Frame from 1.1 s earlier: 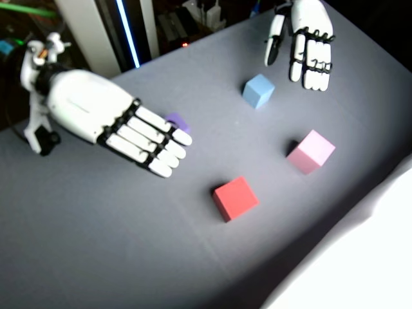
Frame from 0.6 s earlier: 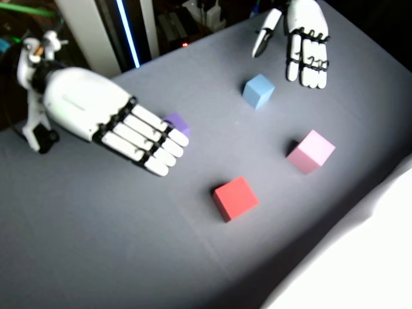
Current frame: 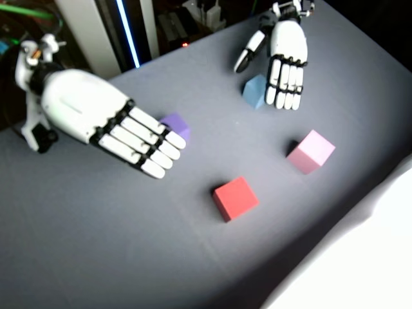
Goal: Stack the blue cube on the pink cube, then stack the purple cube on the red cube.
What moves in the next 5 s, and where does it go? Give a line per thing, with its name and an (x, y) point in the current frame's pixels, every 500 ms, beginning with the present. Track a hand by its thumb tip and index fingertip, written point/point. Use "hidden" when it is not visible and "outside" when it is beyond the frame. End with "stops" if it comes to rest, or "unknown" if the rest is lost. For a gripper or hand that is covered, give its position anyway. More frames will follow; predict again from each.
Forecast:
light blue cube: (258, 91) (271, 92) (283, 94) (313, 110) (331, 126) (324, 135) (323, 138) stops
purple cube: (173, 130) (173, 130) (173, 130) (173, 130) (173, 130) (173, 130) (173, 130) (173, 130) (173, 130) (177, 127) (197, 133)
left robot hand: (140, 126)/(183, 145) (139, 126)/(182, 147) (137, 127)/(180, 148) (135, 128)/(177, 150) (135, 130)/(177, 152) (135, 130)/(177, 152) (138, 129)/(180, 149) (146, 125)/(190, 143) (154, 121)/(200, 136) (164, 123)/(192, 138) (182, 129)/(214, 146)
right robot hand: (237, 71)/(270, 103) (254, 76)/(279, 107) (271, 82)/(289, 112) (297, 102)/(320, 131) (311, 123)/(337, 148) (302, 129)/(336, 159) (294, 119)/(345, 152) (293, 88)/(342, 110) (292, 57)/(338, 67) (291, 55)/(337, 65) (283, 59)/(324, 73)

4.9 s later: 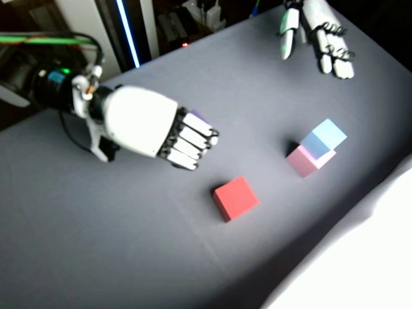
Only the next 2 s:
purple cube: (191, 128) (221, 153) (242, 176) (247, 183) (247, 186)
left robot hand: (176, 124)/(207, 140) (205, 147)/(241, 167) (225, 168)/(261, 192) (227, 171)/(276, 197) (224, 169)/(289, 199)
right robot hand: (285, 58)/(326, 71) (277, 61)/(317, 79) (271, 64)/(309, 84) stops

